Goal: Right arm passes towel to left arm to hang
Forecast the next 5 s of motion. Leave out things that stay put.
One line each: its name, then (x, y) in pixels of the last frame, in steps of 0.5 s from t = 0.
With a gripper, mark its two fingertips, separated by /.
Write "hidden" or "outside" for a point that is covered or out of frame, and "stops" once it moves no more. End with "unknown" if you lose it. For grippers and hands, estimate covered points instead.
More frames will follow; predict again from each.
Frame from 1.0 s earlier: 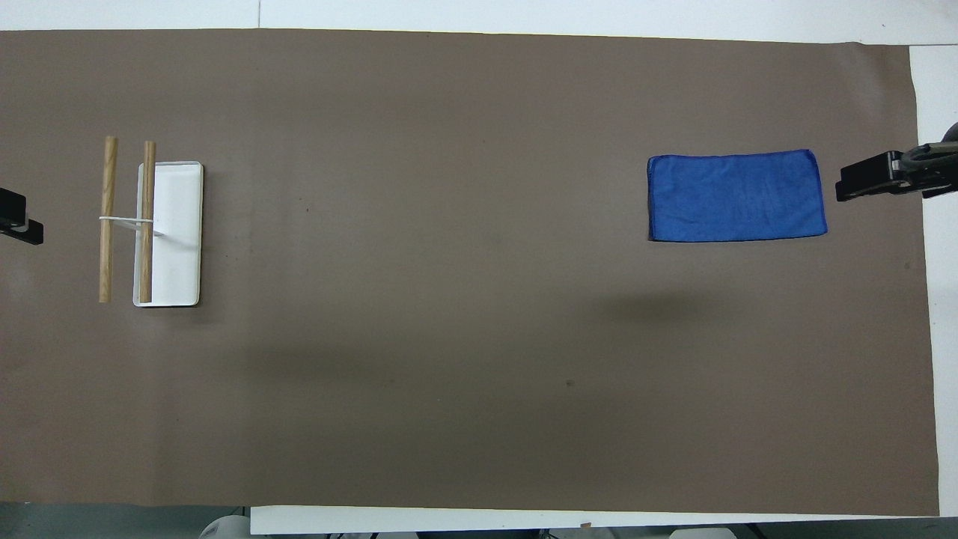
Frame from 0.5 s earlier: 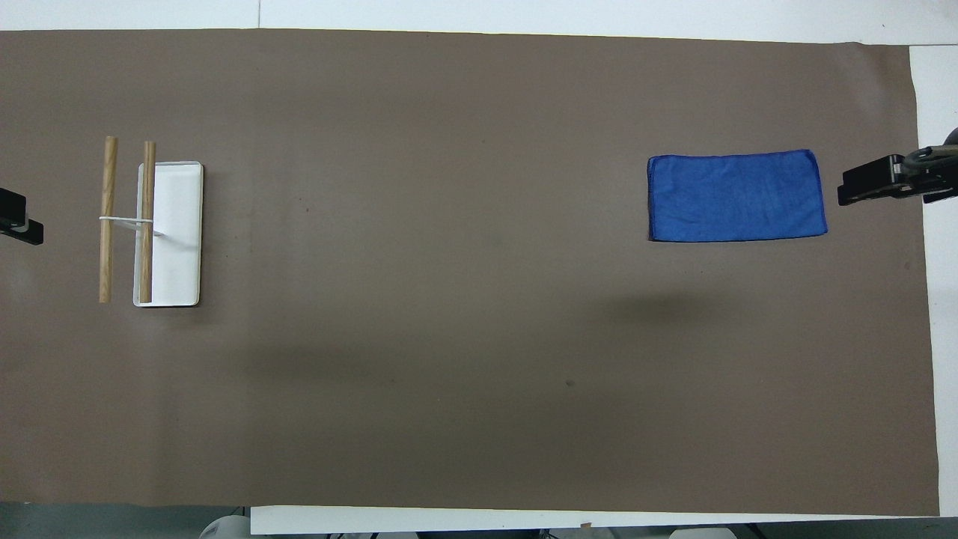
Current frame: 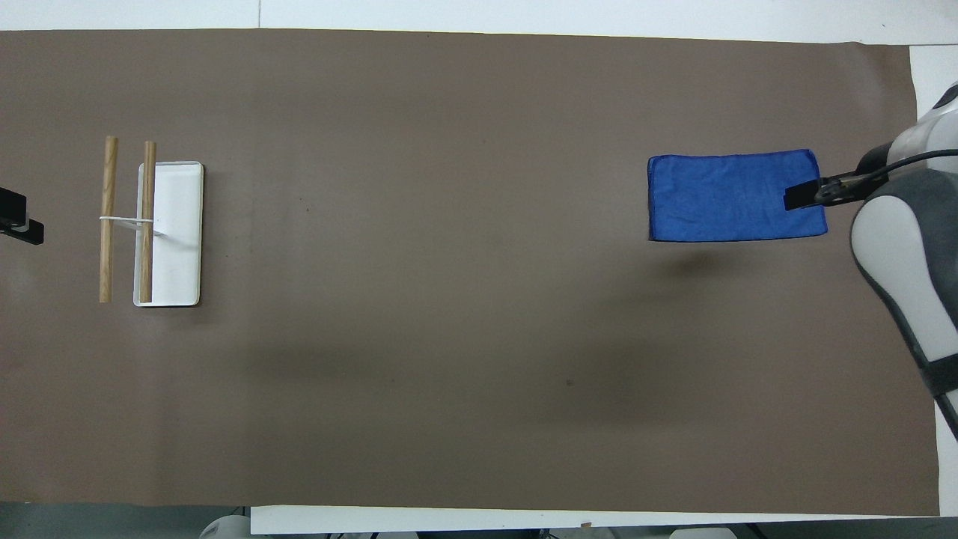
blue towel: (737, 196) (737, 196) (737, 196) (738, 196) (733, 202) (716, 215) (640, 229) (474, 224) (364, 221) (344, 224) (343, 224)
robot's left gripper: (30, 234)/outside (30, 234)/outside (30, 234)/outside (30, 234)/outside (30, 234)/outside (30, 234)/outside (28, 235)/outside (119, 193)/(72, 259) (247, 185)/(252, 259) (286, 197)/(306, 267) (308, 203)/(323, 242)
robot's right gripper: (852, 194)/(788, 203) (802, 198)/(750, 211) (796, 200)/(747, 213) (788, 202)/(744, 215) (770, 209)/(762, 211) (770, 216)/(762, 217) (665, 221)/(656, 218) (505, 215)/(498, 207) (373, 213)/(368, 201) (365, 216)/(361, 204) (365, 216)/(361, 204)

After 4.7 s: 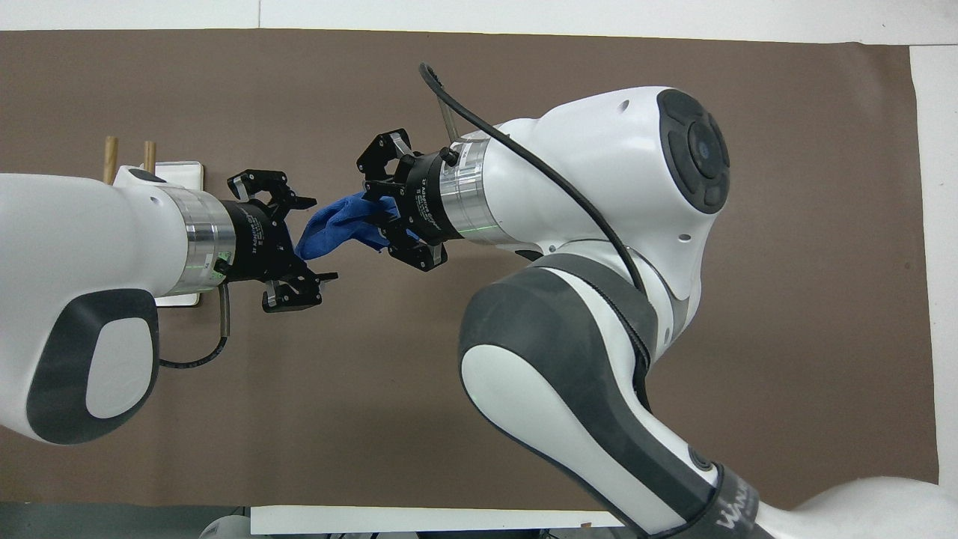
blue towel: (344, 223) (343, 224) (341, 223) (298, 217) (228, 226) (177, 222) (143, 202) (115, 194) (112, 202) (124, 210) (137, 213)
robot's left gripper: (305, 203)/(325, 271) (308, 213)/(312, 222) (307, 216)/(308, 217) (289, 209)/(290, 210) (184, 200)/(184, 201) (106, 190)/(107, 191) (53, 160)/(53, 161) (5, 152)/(5, 154) (16, 184)/(16, 187) (8, 185)/(2, 214) outside
robot's right gripper: (365, 216)/(361, 204) (365, 216)/(361, 204) (366, 216)/(361, 204) (404, 219)/(378, 166) (602, 206)/(538, 179) (827, 182)/(754, 173) (929, 178)/(848, 180) stops

